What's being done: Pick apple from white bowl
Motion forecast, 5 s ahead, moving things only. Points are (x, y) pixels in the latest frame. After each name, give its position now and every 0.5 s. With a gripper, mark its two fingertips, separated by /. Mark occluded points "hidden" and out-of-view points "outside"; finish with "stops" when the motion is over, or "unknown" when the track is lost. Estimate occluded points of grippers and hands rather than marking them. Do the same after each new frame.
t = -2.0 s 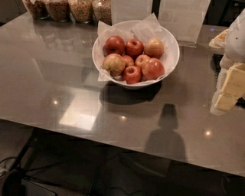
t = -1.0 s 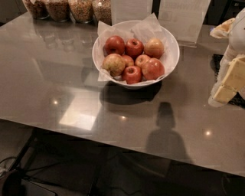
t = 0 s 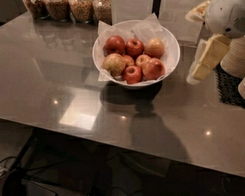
robot gripper: (192, 82)/(186, 18) (166, 57)/(165, 4) (157, 49)/(158, 0) (147, 51)/(145, 0) (131, 56)/(126, 7) (122, 61)/(116, 14) (121, 63)/(114, 18) (120, 73)/(111, 30) (120, 74)/(111, 29) (122, 75)/(111, 29) (123, 78)/(113, 33)

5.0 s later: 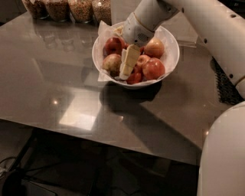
large red-orange apple: (154, 69) (154, 69) (153, 69) (153, 70) (149, 70) (151, 68) (151, 68) (150, 68) stops
robot gripper: (123, 78)/(113, 33) (121, 77)/(114, 33) (118, 72)/(113, 34) (115, 66)/(113, 36) (115, 62)/(114, 48) (115, 63)/(114, 51) (115, 63)/(114, 52) (119, 72)/(113, 47) (124, 81)/(112, 42) (122, 79)/(112, 44) (118, 75)/(113, 50)

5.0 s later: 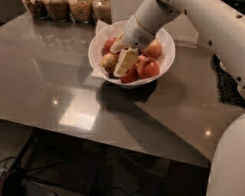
yellow-green apple: (111, 63) (111, 65) (111, 70) (108, 67) (107, 66) stops
dark red apple: (114, 47) (112, 48) (108, 50) (109, 47) stops
large red-orange apple: (149, 67) (149, 67) (150, 64) (145, 66) (144, 67) (144, 67) (144, 67) (142, 68) stops
robot gripper: (118, 75)/(113, 50) (116, 70)/(114, 54) (119, 75)/(116, 64) (123, 79)/(114, 47) (129, 76)/(119, 36) (136, 69)/(127, 28) (139, 67)/(131, 25) (144, 75)/(138, 34) (145, 78)/(141, 38) (142, 77)/(141, 38) (142, 76)/(141, 38)

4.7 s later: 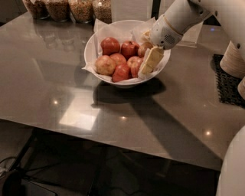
large red-orange apple: (141, 68) (141, 68) (141, 67) (142, 66) (144, 62) (145, 65) stops
robot gripper: (142, 76)/(140, 38) (142, 76)/(141, 38) (142, 76)/(142, 38) (141, 68)/(141, 40) (136, 50)/(136, 46) (138, 35)/(137, 32) (139, 31)/(137, 27) (139, 31)/(137, 27) (141, 42)/(137, 18) (146, 49)/(140, 4) (147, 54)/(141, 5)

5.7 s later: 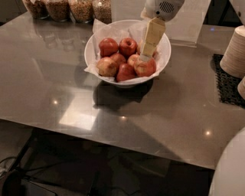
robot gripper: (144, 59)/(142, 15) (142, 54)/(140, 27) (141, 52)/(139, 33) (140, 50)/(139, 35) (140, 49)/(139, 36) (141, 53)/(140, 30) (141, 49)/(140, 34) (141, 45)/(140, 40) (140, 47)/(139, 38) (139, 49)/(137, 37) (139, 57)/(138, 29)

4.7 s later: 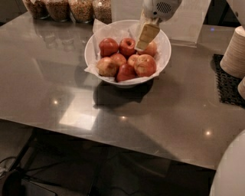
robot gripper: (139, 50)/(137, 36) (139, 61)/(139, 25) (139, 64)/(140, 21) (137, 72)/(141, 30) (133, 77)/(141, 38) (132, 71)/(138, 46) (132, 65)/(135, 53) (132, 64)/(135, 53) (131, 64)/(134, 54) (133, 65)/(137, 51) (139, 72)/(146, 41)

